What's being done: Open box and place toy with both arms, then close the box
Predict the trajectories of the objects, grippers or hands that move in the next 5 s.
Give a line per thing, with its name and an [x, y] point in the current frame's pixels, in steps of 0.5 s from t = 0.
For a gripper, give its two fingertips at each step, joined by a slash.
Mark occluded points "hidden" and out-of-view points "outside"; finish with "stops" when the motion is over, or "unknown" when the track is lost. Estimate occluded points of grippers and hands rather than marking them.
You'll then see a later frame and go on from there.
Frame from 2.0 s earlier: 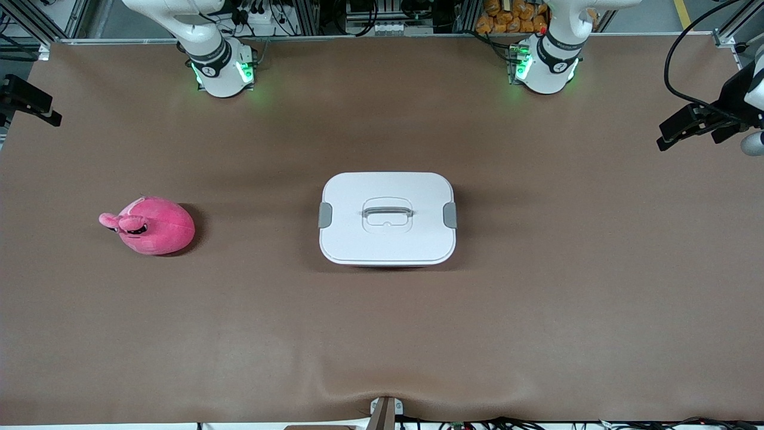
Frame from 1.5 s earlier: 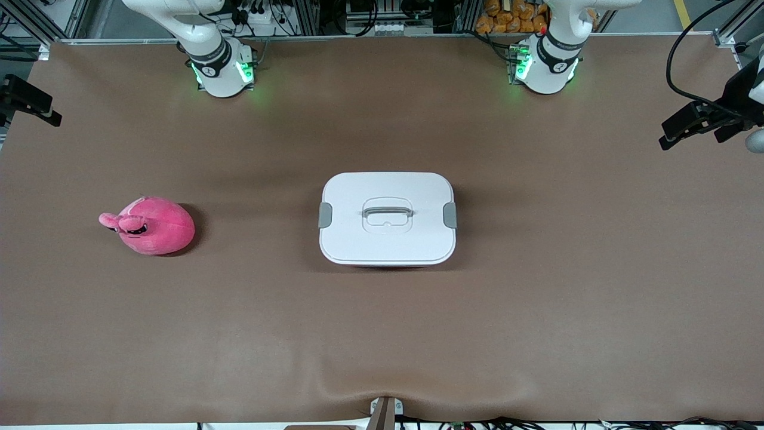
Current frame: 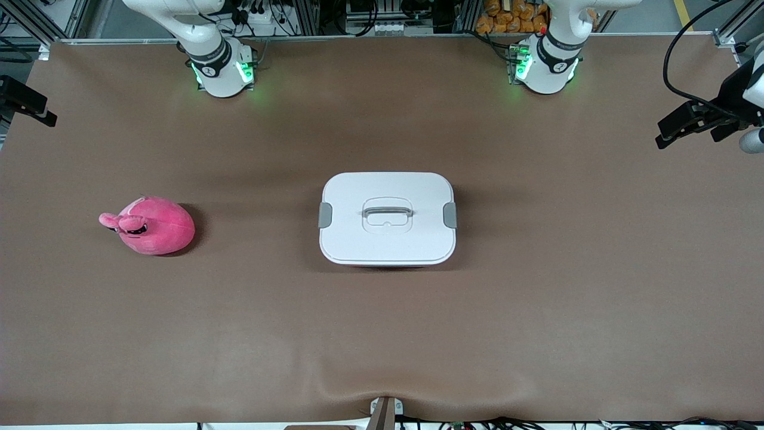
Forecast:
robot's left gripper: [665, 150]/[718, 142] [664, 161]/[716, 152] [652, 170]/[694, 148] [624, 178]/[653, 146] [566, 194]/[580, 155] [516, 210]/[520, 169] [493, 208]/[494, 167] [466, 205]/[464, 166] [438, 218]/[434, 182] [421, 221]/[417, 187] [412, 223]/[410, 192]

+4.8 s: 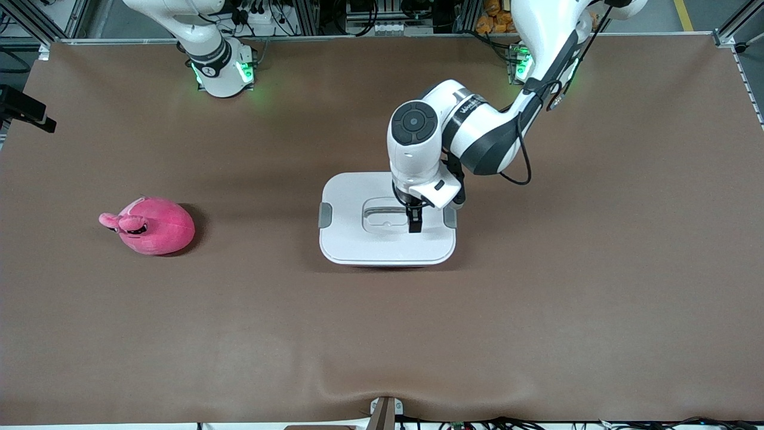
robot's left gripper: [415, 223]/[412, 191] [404, 221]/[403, 192] [397, 221]/[396, 197] [392, 218]/[391, 196] [388, 215]/[388, 195] [385, 209]/[385, 196] [385, 207]/[385, 199] stops
robot's right gripper: [2, 126]/[53, 127] [2, 126]/[53, 127] [4, 127]/[54, 128] [10, 132]/[59, 134] [12, 133]/[61, 135] [13, 134]/[62, 135] [19, 136]/[67, 137] [31, 141]/[78, 141] [39, 148]/[86, 141] [44, 156]/[88, 140] [50, 173]/[88, 148]

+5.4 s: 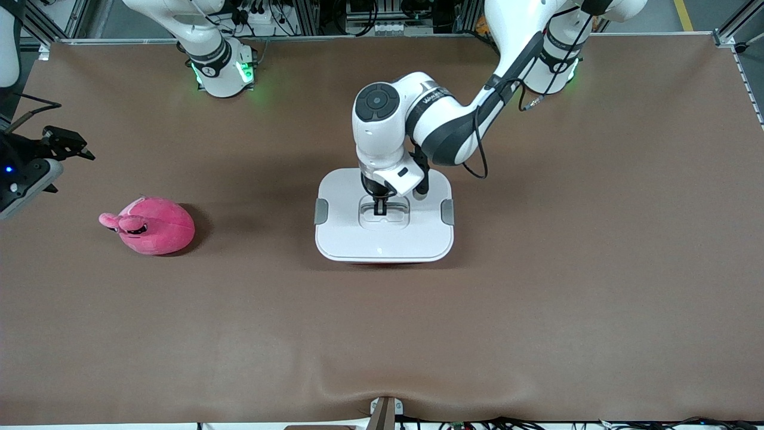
white box lid with grey handle: [384, 214] [382, 212] [382, 211] [404, 208] [461, 206] [518, 205] [561, 204] [572, 205] [584, 205] [588, 210] [591, 217]
robot's left gripper: [382, 205]/[382, 203] [378, 204]/[378, 201] [378, 200]/[378, 198] [397, 195]/[397, 192] [443, 198]/[443, 195] [509, 198]/[509, 195] [581, 187]/[581, 184] [595, 185]/[595, 182] [592, 196]/[592, 193] [587, 203]/[587, 200] [594, 209]/[594, 206]
robot's right gripper: [55, 186]/[90, 156] [69, 202]/[97, 168] [79, 212]/[102, 177] [86, 225]/[108, 190] [97, 234]/[117, 200] [109, 242]/[125, 208] [117, 245]/[131, 212] [123, 245]/[135, 214] [129, 241]/[137, 218] [135, 232]/[137, 226] [136, 230]/[137, 225]

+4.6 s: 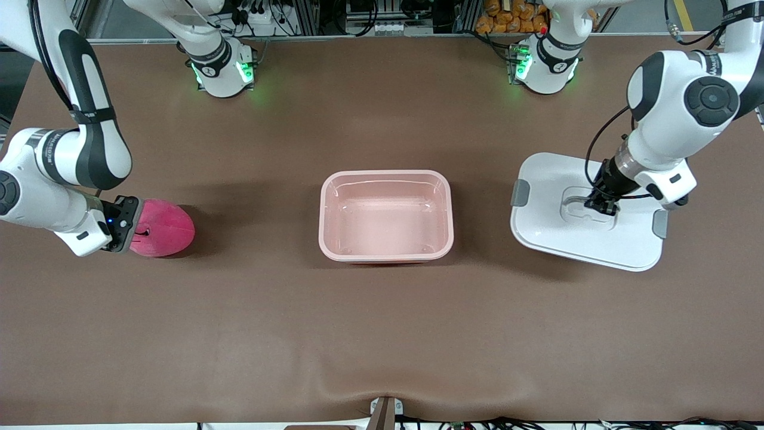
white box lid with grey handle: [589, 211] [591, 218] [590, 221] stops
pink plush toy: [153, 227] [153, 227] [156, 224] [164, 216] [178, 205] [202, 193] [233, 184] [266, 176] [301, 176] [326, 189] [339, 199]
robot's left gripper: [593, 204]/[593, 201] [593, 211]/[593, 208] [592, 214]/[591, 211] stops
robot's right gripper: [136, 231]/[137, 226] [136, 228]/[137, 224] [134, 222]/[136, 218] [140, 212]/[143, 208] [149, 202]/[153, 198] [177, 185]/[182, 183] [212, 175]/[217, 173] [246, 162]/[252, 162] [284, 163]/[290, 163] [317, 173]/[323, 173] [327, 190]/[333, 191]

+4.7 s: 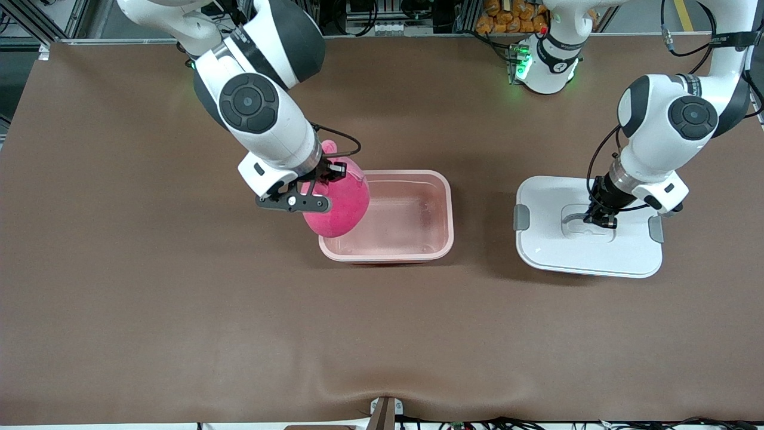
pink plush toy: [334, 195] [343, 202] [351, 209] [360, 214] [367, 218] [370, 220] [378, 222] [388, 223] [395, 224] [391, 223] [389, 223]
robot's right gripper: [320, 180]/[326, 181] [335, 192]/[340, 193] [342, 195]/[348, 196] [347, 200]/[352, 200] [357, 204]/[362, 204] [361, 213]/[366, 213] [378, 220]/[383, 221] [397, 228]/[401, 229] [413, 229]/[417, 230] [411, 228]/[423, 231] [397, 223]/[429, 232]

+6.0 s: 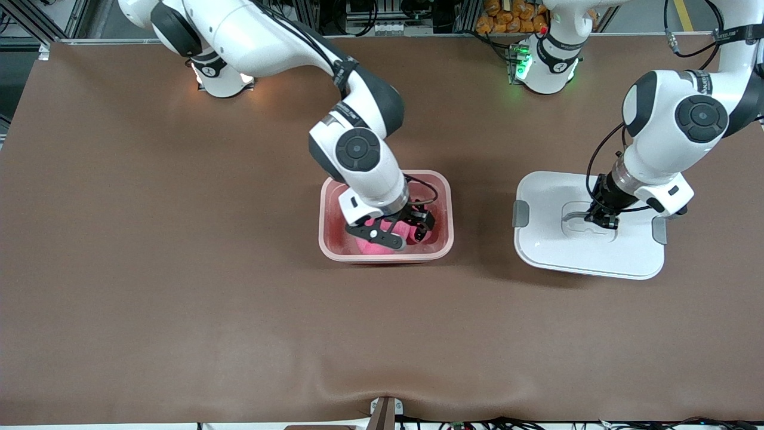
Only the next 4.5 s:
white box lid with grey handle: [590, 225] [567, 223] [543, 222] [520, 222] [494, 221] [465, 215] [421, 203] [412, 206] [403, 208] [394, 210]
robot's left gripper: [592, 218]/[592, 215] [578, 215]/[578, 212] [548, 213]/[547, 210] [519, 217]/[518, 214] [498, 212]/[497, 209] [463, 208]/[463, 205] [420, 196]/[420, 193] [410, 198]/[410, 195] [398, 199]/[398, 196] [393, 201]/[392, 199]
robot's right gripper: [388, 219]/[422, 229] [350, 214]/[386, 229] [296, 214]/[331, 234] [240, 208]/[276, 228] [181, 200]/[221, 215] [100, 185]/[146, 191] [43, 156]/[97, 154] [35, 140]/[88, 138] [24, 127]/[77, 122] [13, 127]/[67, 121]

